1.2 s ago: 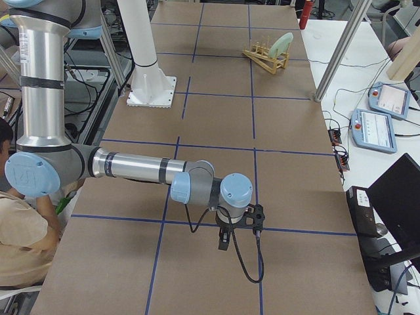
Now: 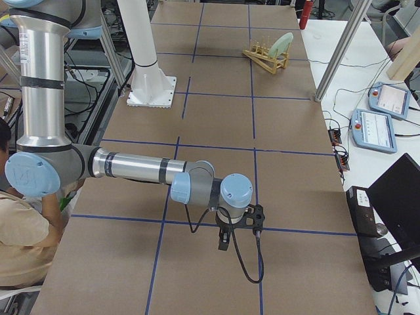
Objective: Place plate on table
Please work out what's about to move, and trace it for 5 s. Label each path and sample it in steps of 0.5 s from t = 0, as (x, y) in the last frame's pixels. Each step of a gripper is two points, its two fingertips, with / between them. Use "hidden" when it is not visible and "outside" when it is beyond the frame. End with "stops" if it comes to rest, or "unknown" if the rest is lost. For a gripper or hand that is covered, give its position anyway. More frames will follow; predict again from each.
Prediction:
pale green plate: (280, 46) (280, 46) (280, 46) (280, 46) (280, 46) (281, 45) (281, 38) (279, 25) (257, 45) (236, 63) (224, 66)
right gripper: outside outside outside (282, 28)/(290, 23) (283, 33)/(289, 30) (285, 35)/(289, 33) (286, 28)/(288, 26) (284, 14)/(286, 12) (263, 41)/(265, 40) (244, 67)/(245, 65) (234, 74)/(236, 75)

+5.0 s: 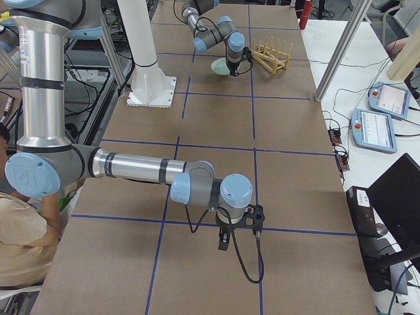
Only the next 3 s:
right gripper: (233, 75)/(235, 75) (245, 61)/(247, 60) (258, 47)/(259, 45) outside outside outside outside

